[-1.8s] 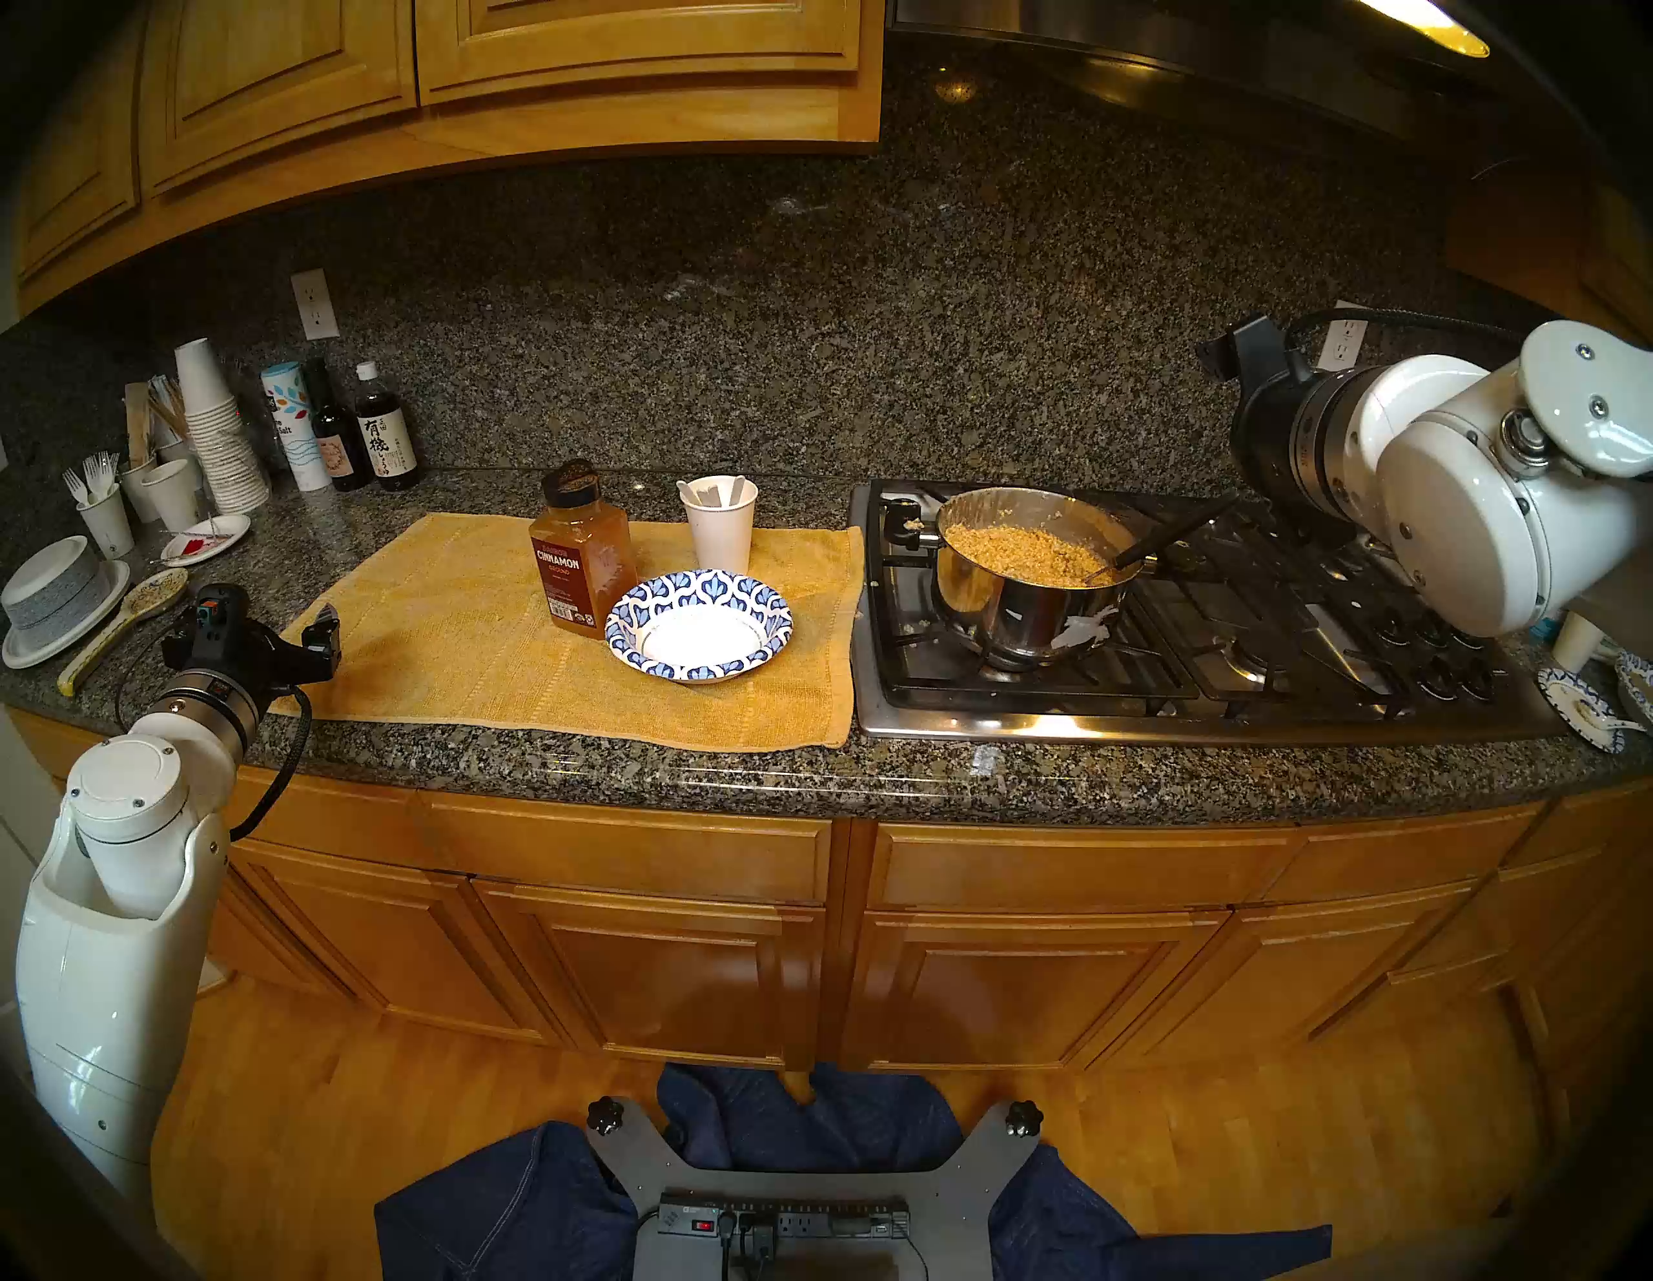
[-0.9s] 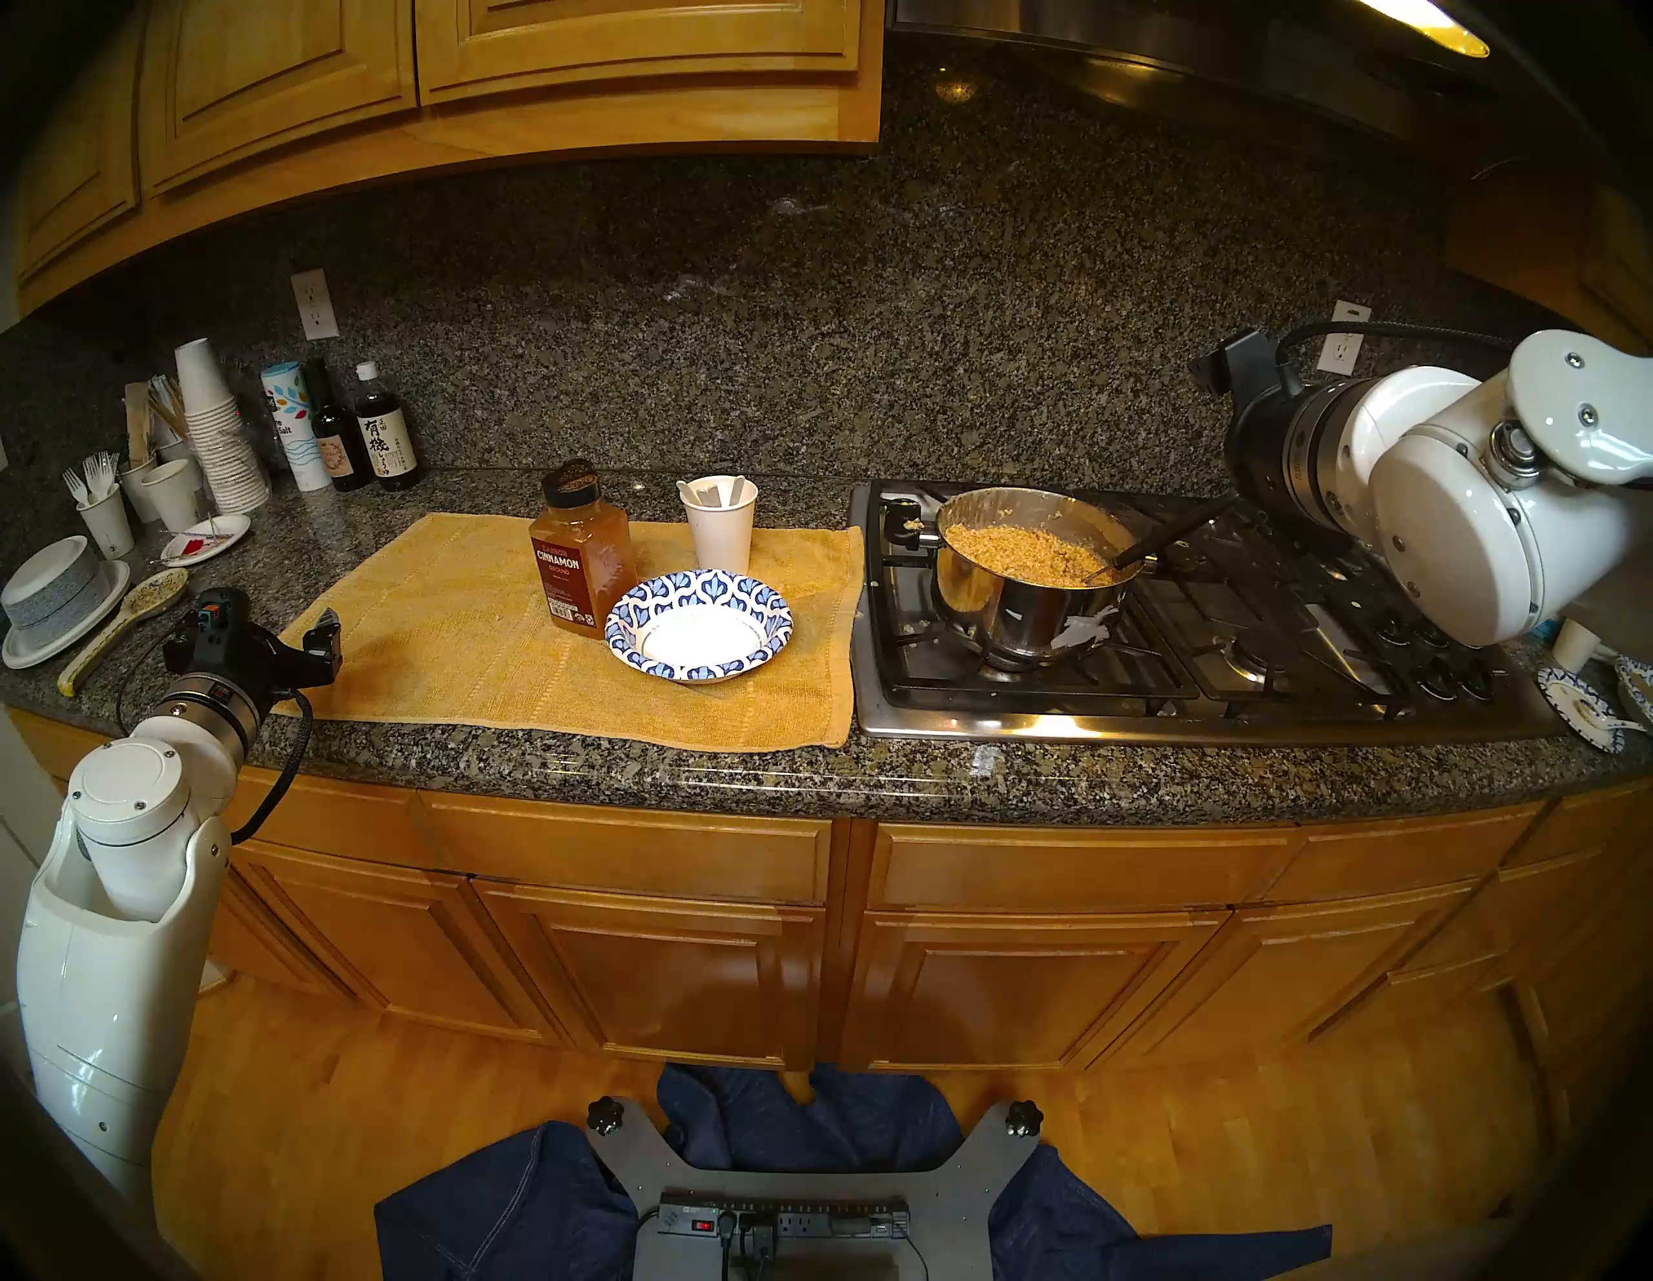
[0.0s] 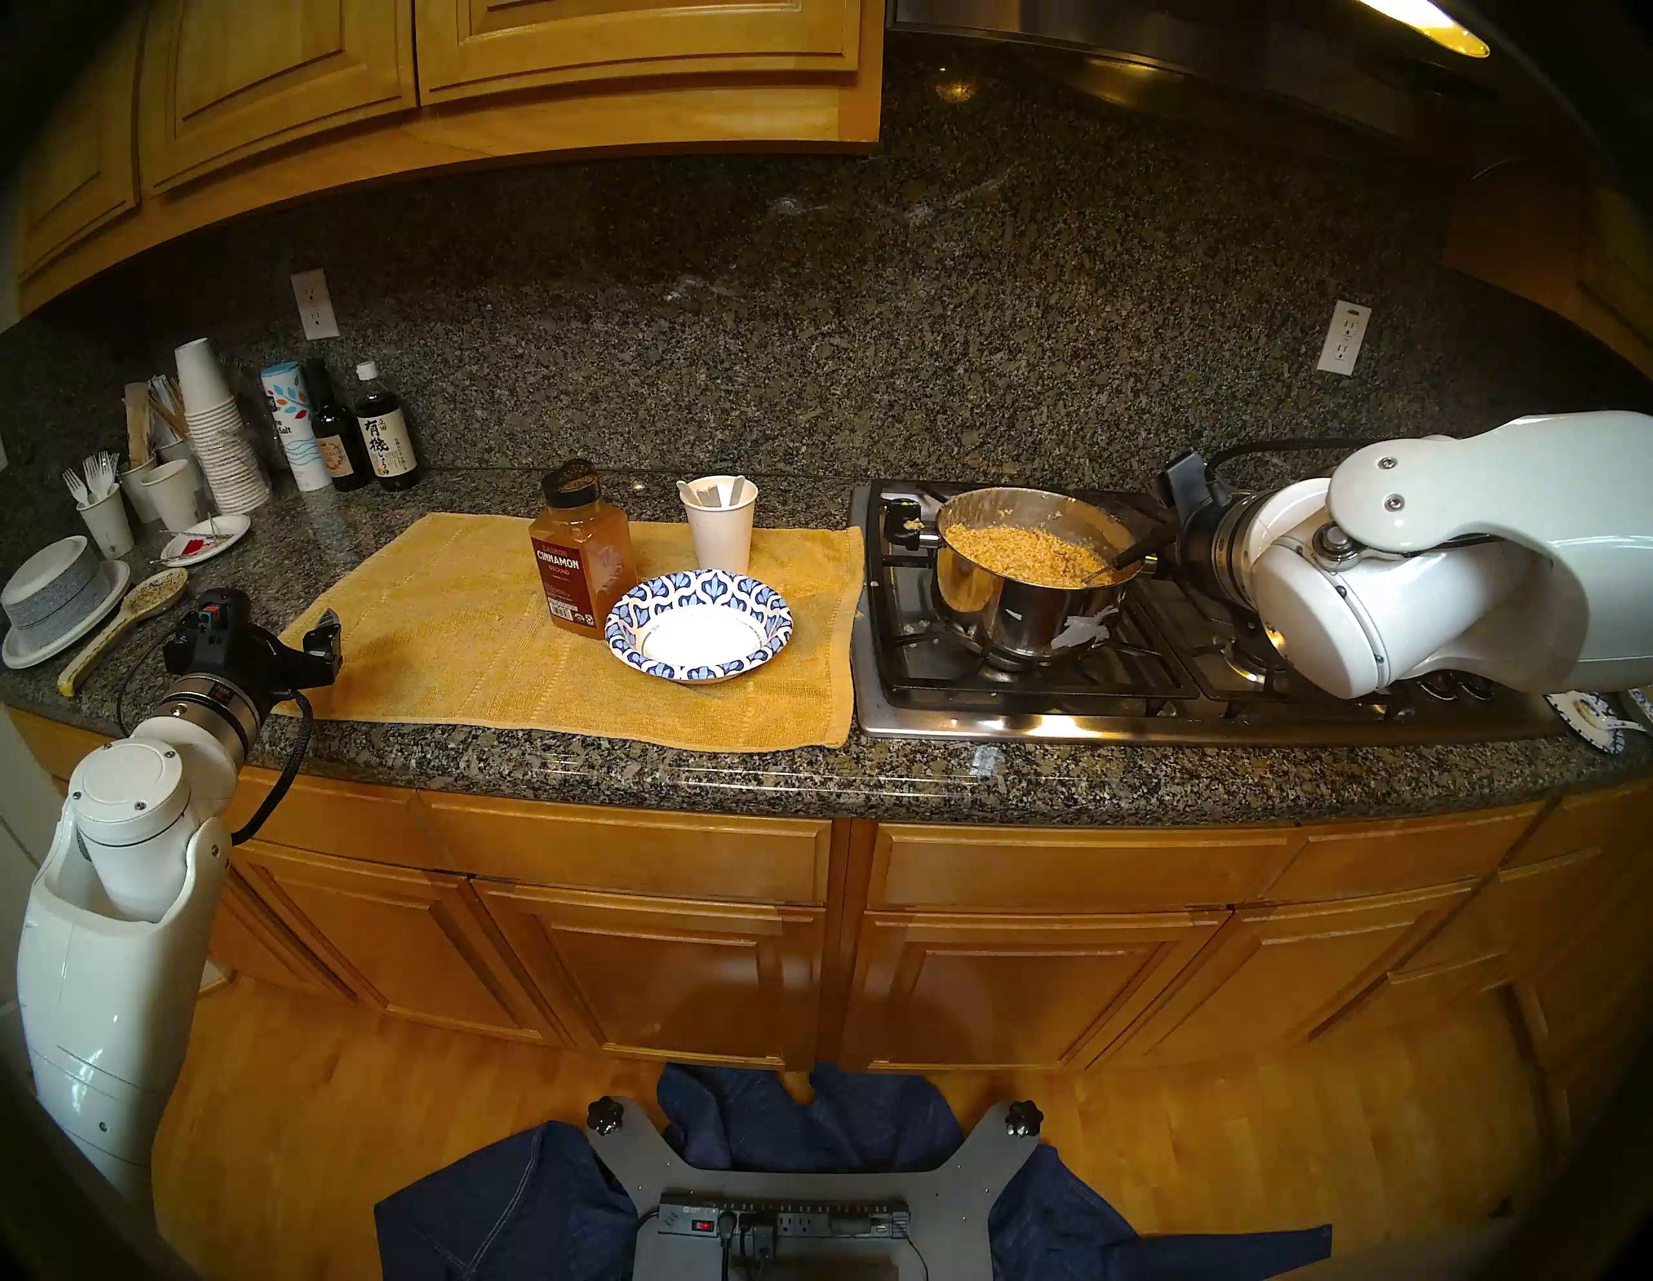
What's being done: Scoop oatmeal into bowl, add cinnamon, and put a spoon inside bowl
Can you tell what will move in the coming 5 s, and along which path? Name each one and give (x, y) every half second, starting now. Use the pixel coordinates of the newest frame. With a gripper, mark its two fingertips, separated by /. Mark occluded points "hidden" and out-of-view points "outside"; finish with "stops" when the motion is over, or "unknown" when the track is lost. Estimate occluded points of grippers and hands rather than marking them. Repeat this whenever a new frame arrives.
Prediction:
robot's right gripper: (1231, 581)/(1182, 497) (1236, 586)/(1186, 505) (1238, 562)/(1190, 483) (1214, 560)/(1167, 485) (1202, 551)/(1173, 507) (1188, 528)/(1184, 523) (1180, 515)/(1178, 510) (1160, 521)/(1159, 516) (1167, 530)/(1166, 525) (1195, 515)/(1194, 510) (1200, 513)/(1200, 508)

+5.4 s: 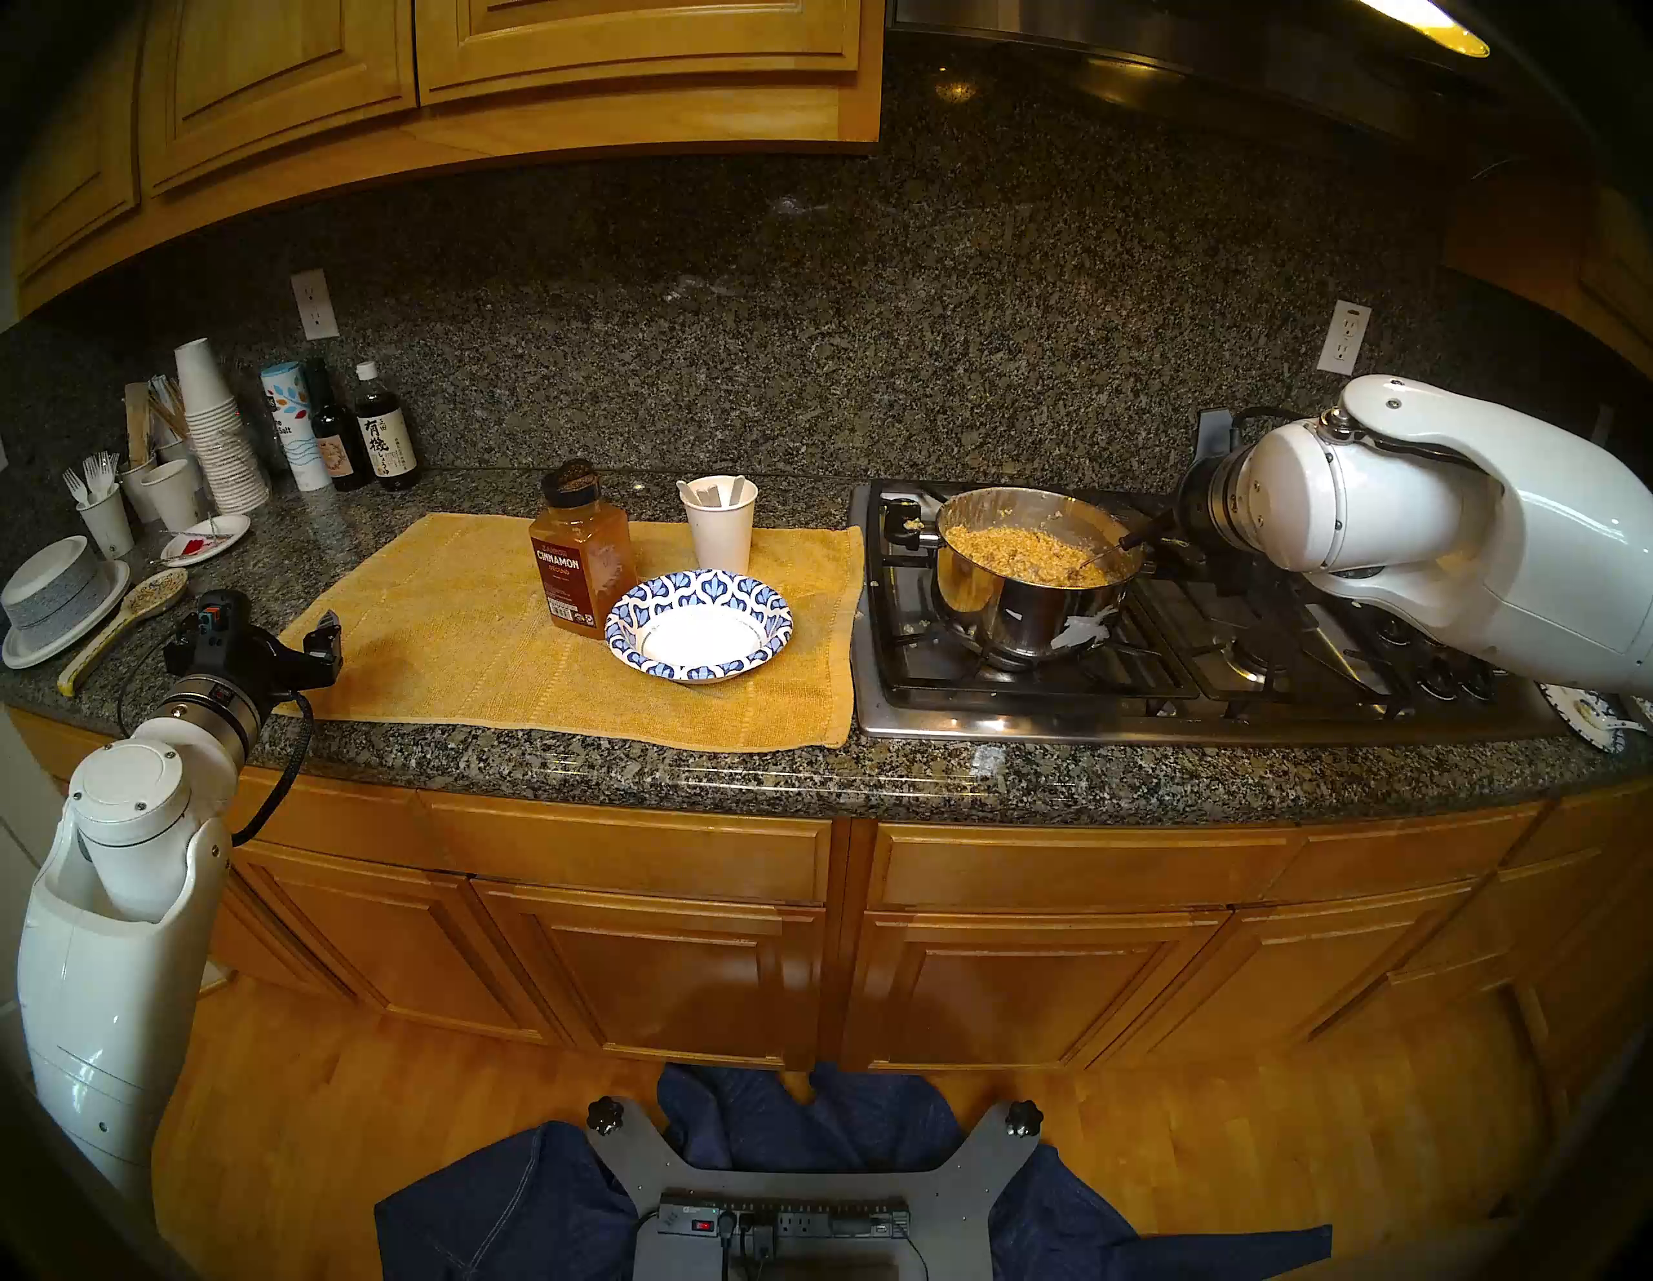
black-handled serving spoon: (1118, 542) (1120, 536) (1117, 527) (1119, 516) (1118, 505) (1109, 492) (1112, 493) (1113, 494) (1091, 470) (1054, 431) (933, 441)
scoop of oatmeal: (1025, 555) (1024, 549) (1023, 536) (1028, 518) (1030, 504) (1018, 489) (1020, 490) (1020, 492) (997, 468) (958, 431) (839, 450)
robot's right gripper: (1201, 505)/(1201, 500) (1206, 496)/(1205, 490) (1214, 496)/(1214, 490) (1230, 479)/(1230, 473) (1235, 475)/(1236, 470) (1223, 457)/(1223, 451) (1229, 461)/(1229, 455) (1231, 463)/(1231, 457) (1223, 447)/(1223, 441) (1184, 395)/(1185, 390) (1066, 361)/(1065, 355)

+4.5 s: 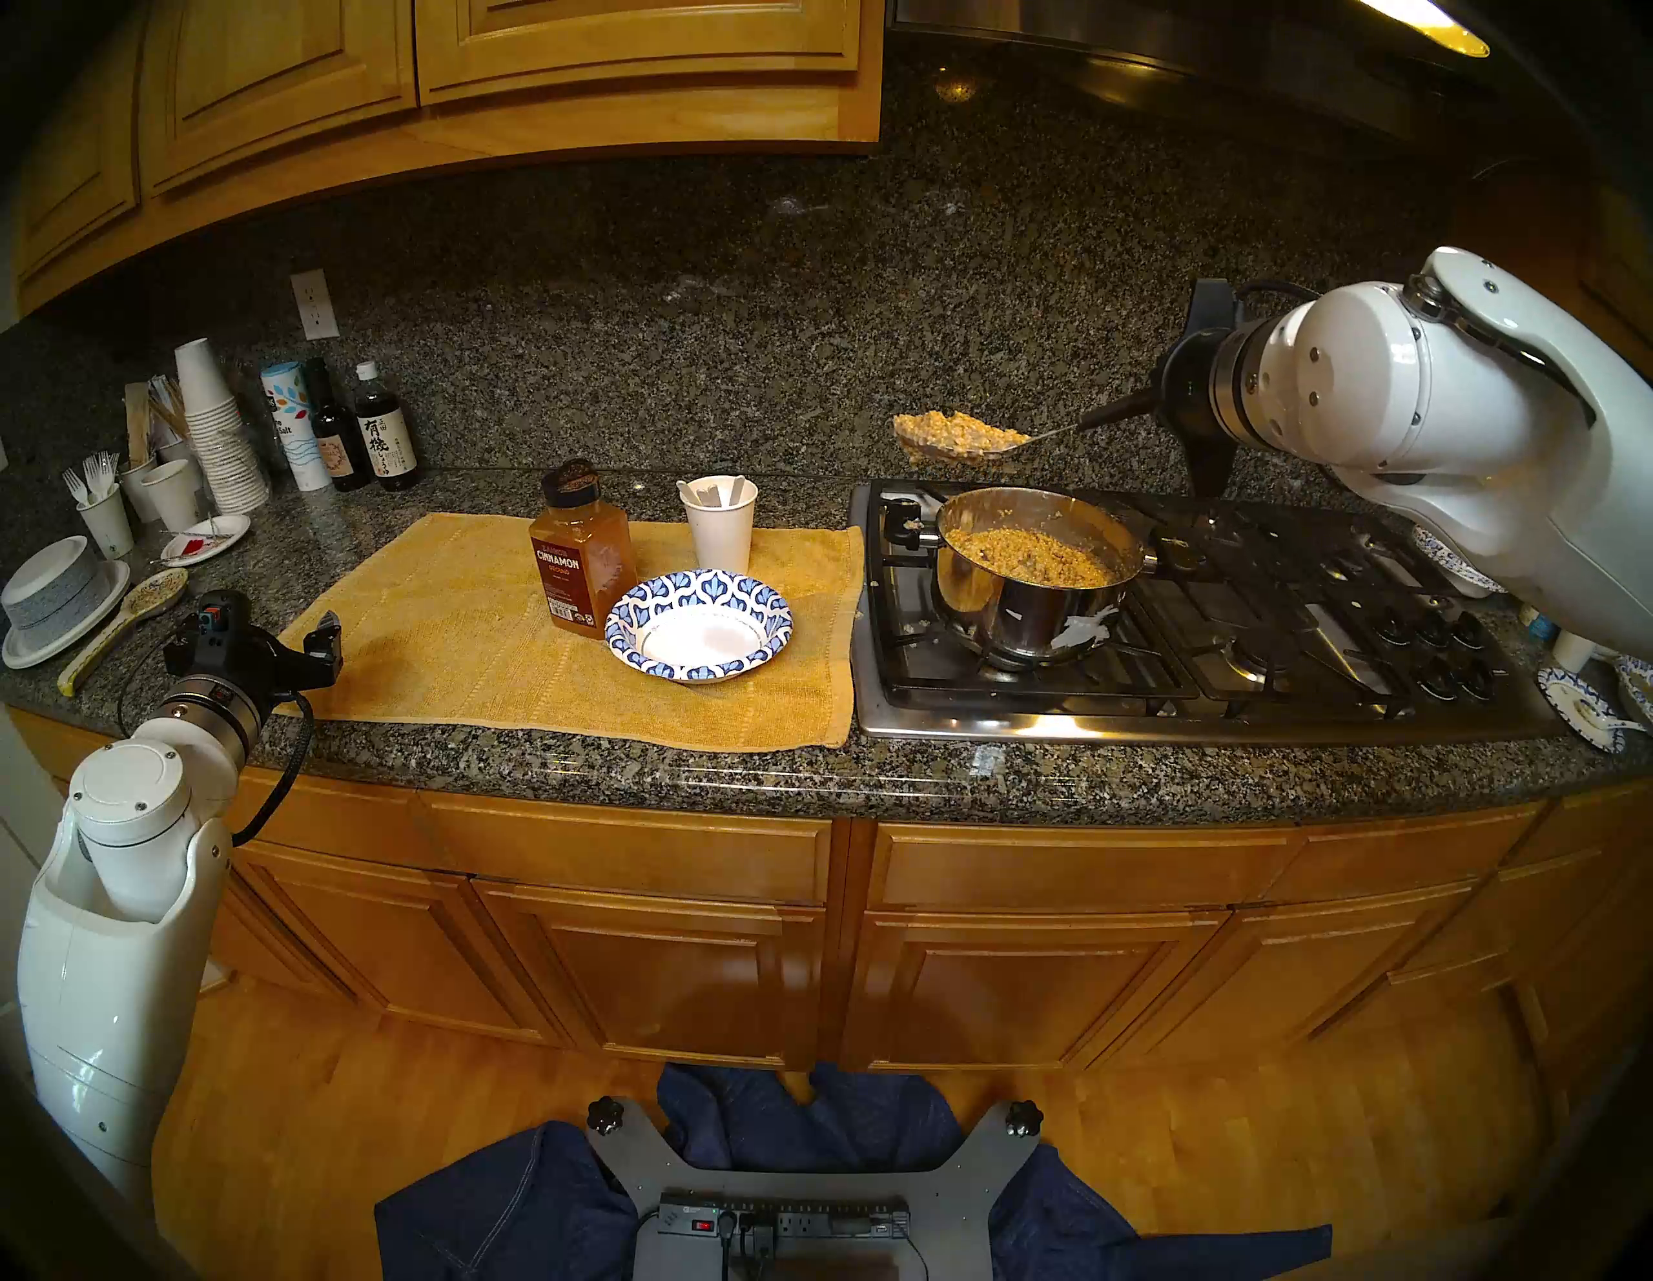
black-handled serving spoon: (1054, 431) (933, 441) (832, 457) (807, 496) (783, 535) (783, 527) (785, 535) (798, 555) (776, 555) (753, 555) (731, 555)
scoop of oatmeal: (958, 431) (839, 450) (740, 474) (720, 518) (700, 563) (710, 560) (723, 578) (744, 612) (736, 615) (728, 617) (721, 620)
robot's right gripper: (1184, 395)/(1185, 390) (1066, 361)/(1065, 355) (947, 392)/(946, 386) (897, 432)/(895, 427) (880, 456)/(878, 451) (867, 445)/(864, 440) (855, 434)/(852, 429) (852, 444)/(848, 441) (817, 403)/(812, 401) (782, 404)/(777, 404) (717, 398)/(712, 399)

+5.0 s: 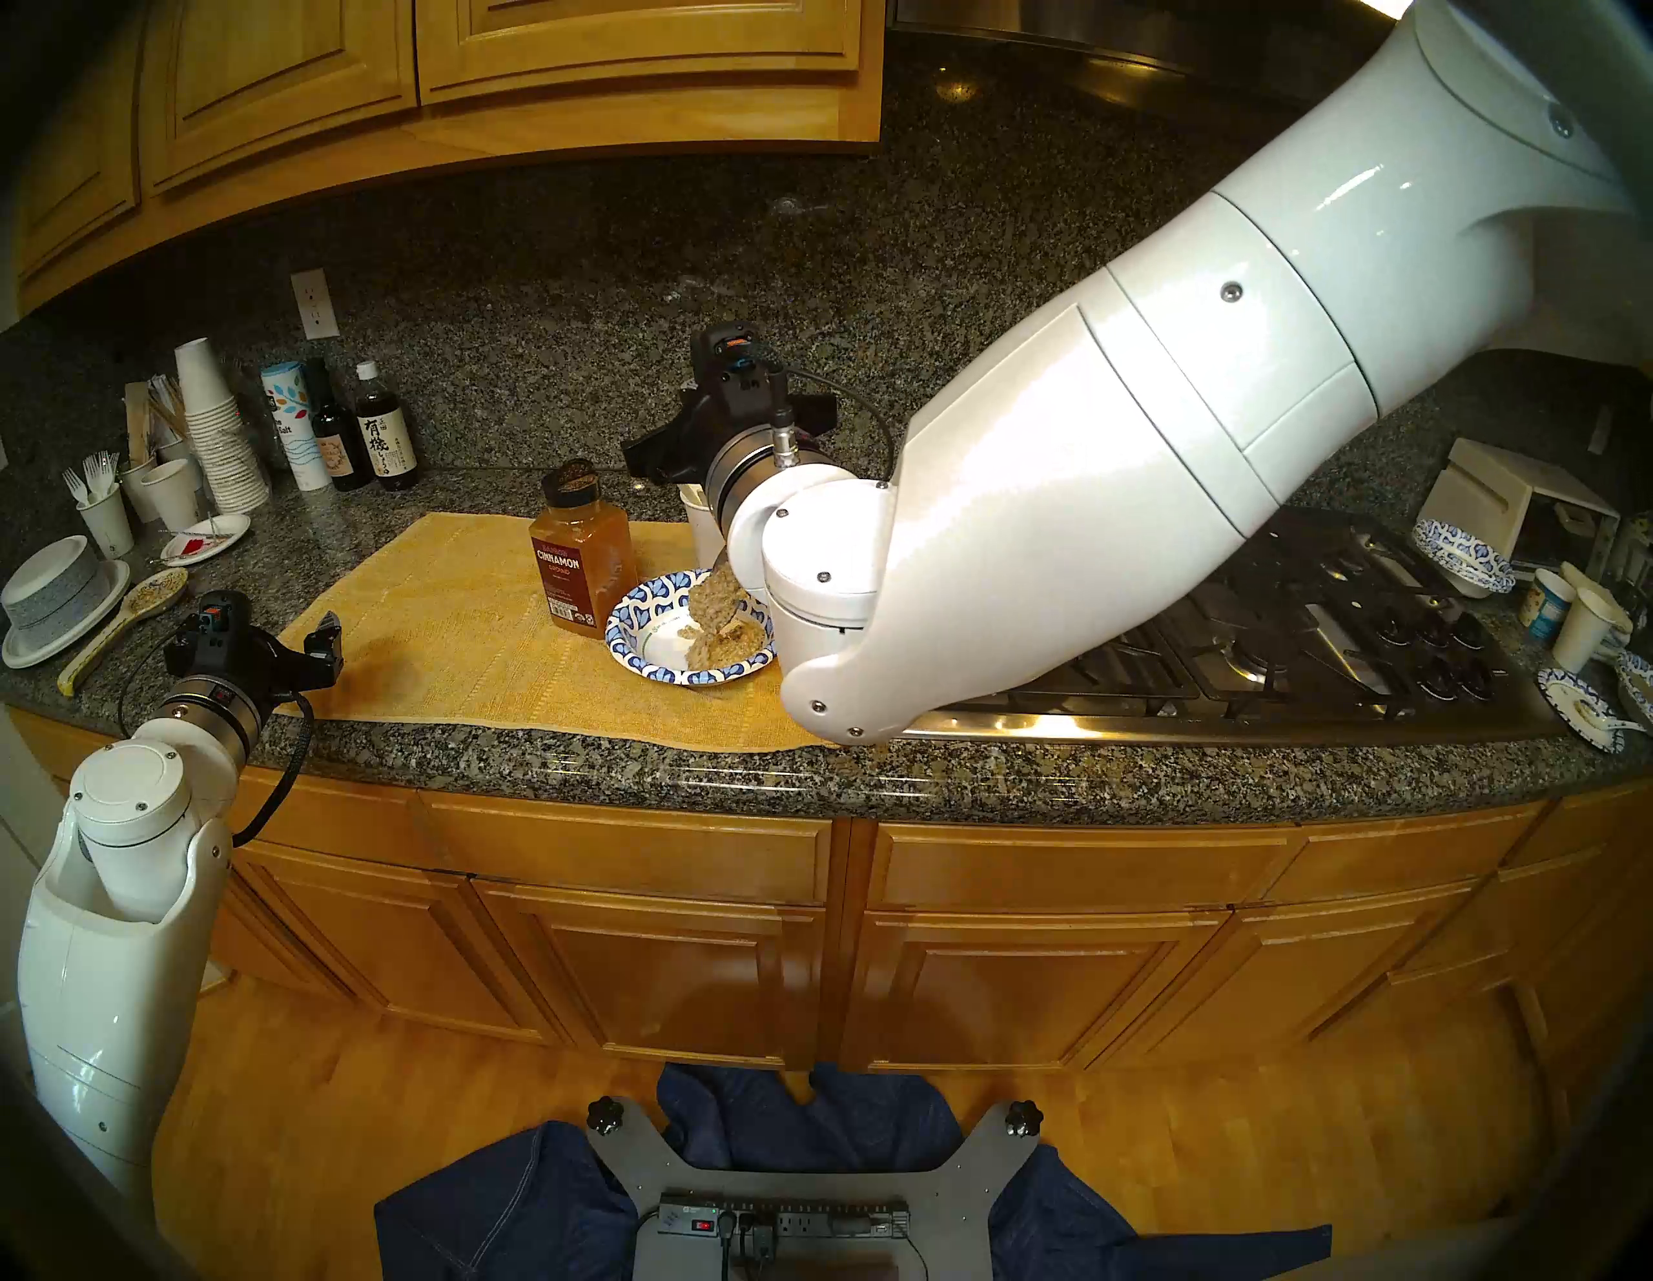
black-handled serving spoon: (731, 555) (731, 564) (725, 566) (711, 565) (687, 573) (684, 573) (690, 567) (696, 566) (700, 567) (703, 568) hidden
robot's right gripper: (717, 398)/(712, 399) (696, 392)/(691, 393) (678, 447)/(674, 450) (662, 397)/(657, 400) (622, 417)/(618, 420) (626, 410)/(622, 413) (624, 412)/(620, 415) (631, 417)/(627, 420) (630, 408)/(626, 411) (677, 406)/(673, 408) (814, 325)/(809, 326)

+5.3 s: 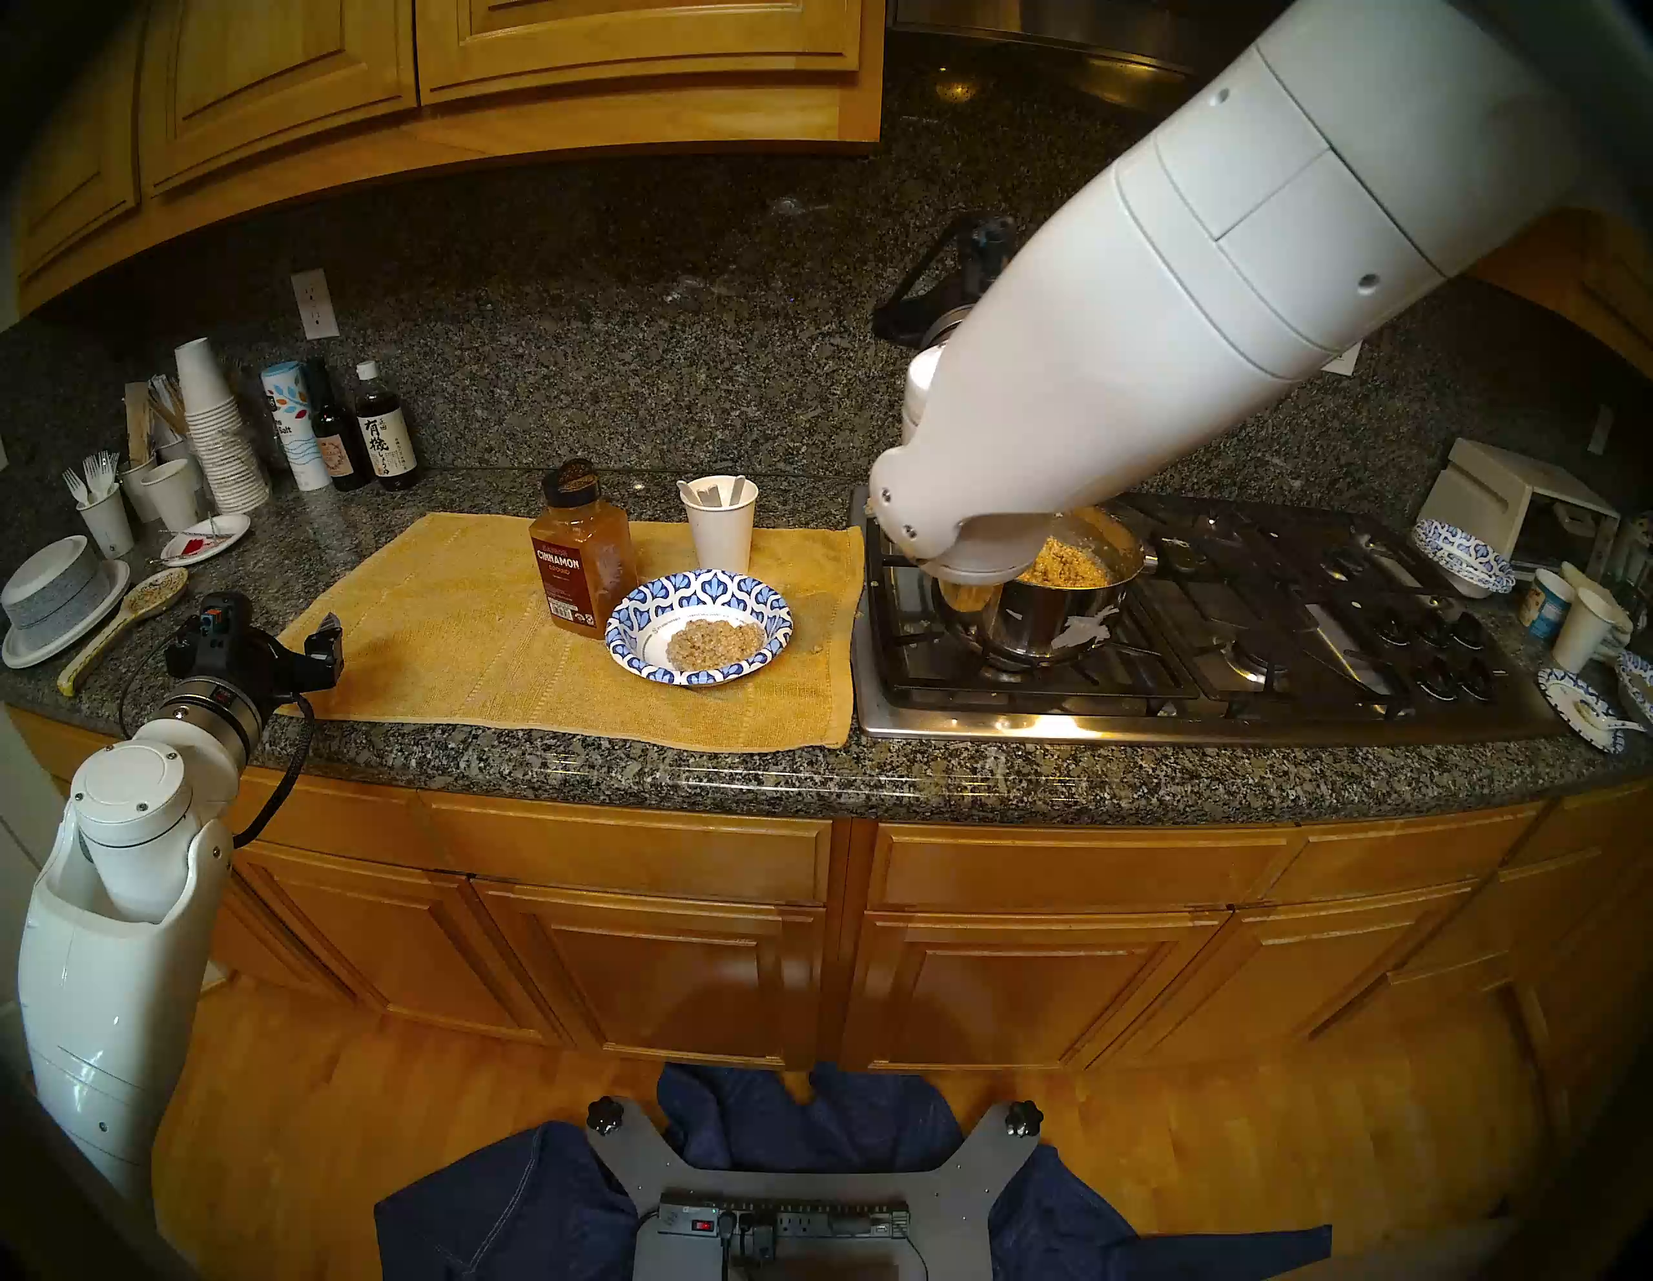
robot's right gripper: (946, 298)/(941, 297) (1103, 303)/(1099, 302) (1142, 333)/(1138, 333) (1110, 329)/(1106, 330) (1075, 377)/(1071, 378) (1121, 416)/(1117, 416) (1179, 449)/(1177, 448) (1154, 470)/(1151, 469) (1111, 492)/(1109, 491) (1138, 514)/(1136, 512) (1149, 502)/(1147, 500)

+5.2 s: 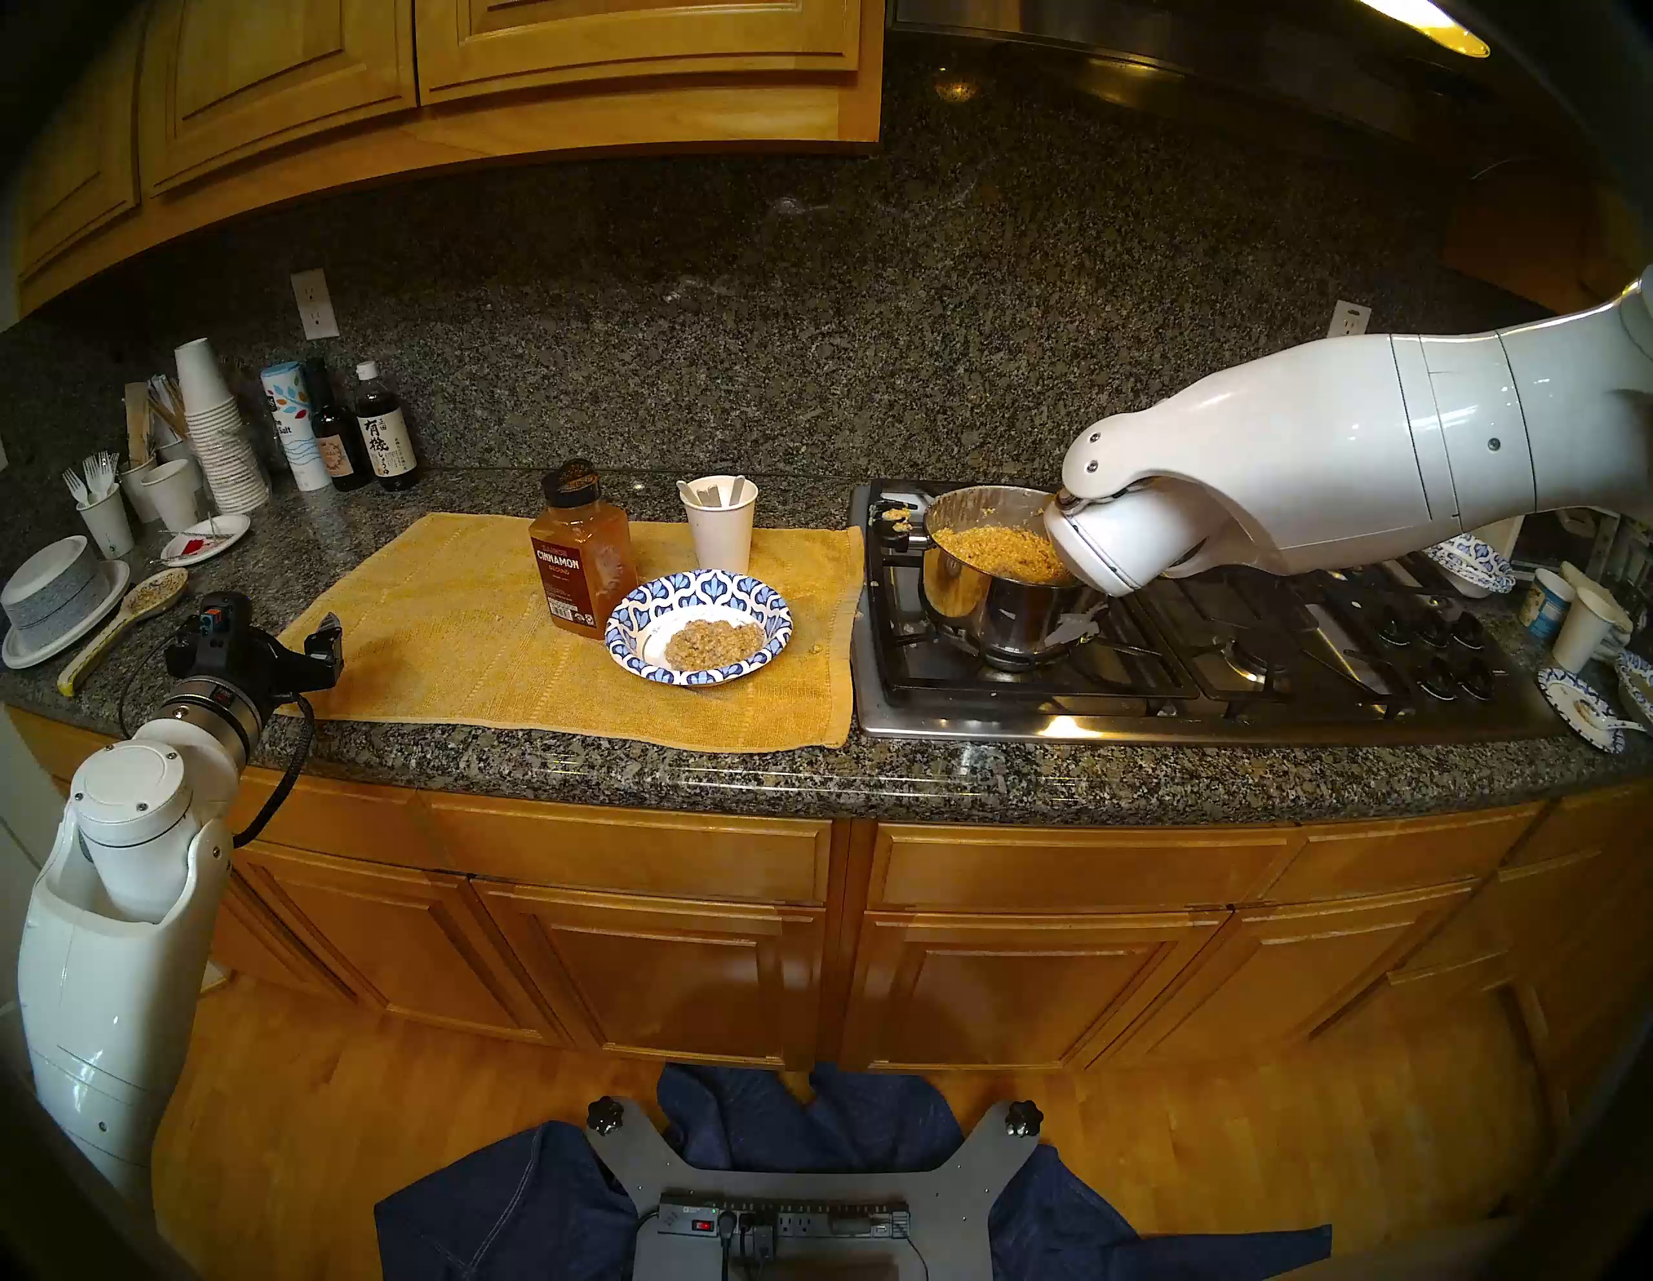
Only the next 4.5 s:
black-handled serving spoon: (1080, 547) (1084, 544) (1088, 541) (1092, 537) (1098, 524) (1095, 522) (1087, 514) (1080, 495) (1080, 477) (1079, 463)
scoop of oatmeal: (994, 550) (994, 549) (994, 548) (994, 547) (992, 545) (987, 542) (986, 533) (986, 512) (989, 492) (988, 479)
robot's right gripper: (1146, 498)/(1144, 496) (1132, 489)/(1131, 486) (1136, 491)/(1134, 488) (1152, 490)/(1151, 487) (1155, 468)/(1154, 463) (1165, 472)/(1164, 467) (1169, 469)/(1169, 464) (1172, 439)/(1171, 433) (1177, 436)/(1176, 430) (1182, 409)/(1181, 403)

